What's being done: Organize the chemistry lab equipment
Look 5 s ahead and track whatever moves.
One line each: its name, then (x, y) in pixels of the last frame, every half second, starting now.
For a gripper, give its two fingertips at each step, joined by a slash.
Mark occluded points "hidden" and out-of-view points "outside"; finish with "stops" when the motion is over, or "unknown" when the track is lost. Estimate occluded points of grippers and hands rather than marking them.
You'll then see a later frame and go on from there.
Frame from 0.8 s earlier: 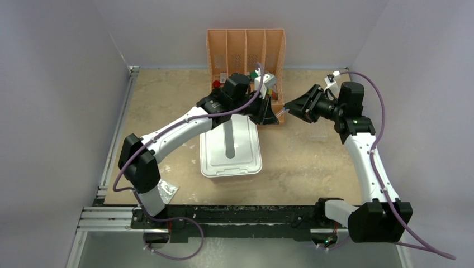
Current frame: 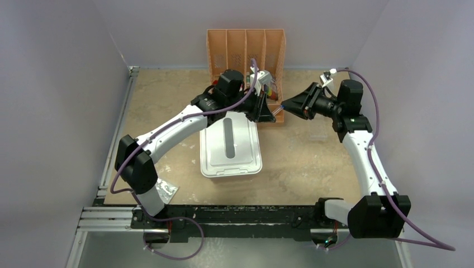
clear test tube with blue cap: (277, 111) (277, 111) (285, 111) (314, 111) (313, 113) hidden hidden hidden hidden hidden (313, 117)
robot's left gripper: (274, 119)/(276, 120) (274, 119)/(275, 121) (262, 109)/(274, 114) (217, 86)/(233, 85) (176, 101)/(191, 92) (177, 106)/(192, 97) (178, 107)/(193, 99) (177, 109)/(192, 100) (177, 109)/(192, 100) (177, 109)/(192, 100) (173, 109)/(189, 100)
robot's right gripper: (282, 103)/(284, 107) (281, 105)/(282, 107) (286, 104)/(287, 105) (318, 108)/(319, 108) (318, 108)/(319, 108) (316, 109)/(317, 110) (314, 110)/(315, 111) (314, 112)/(315, 113) (312, 113)/(316, 114) (309, 108)/(318, 110) (314, 103)/(327, 107)

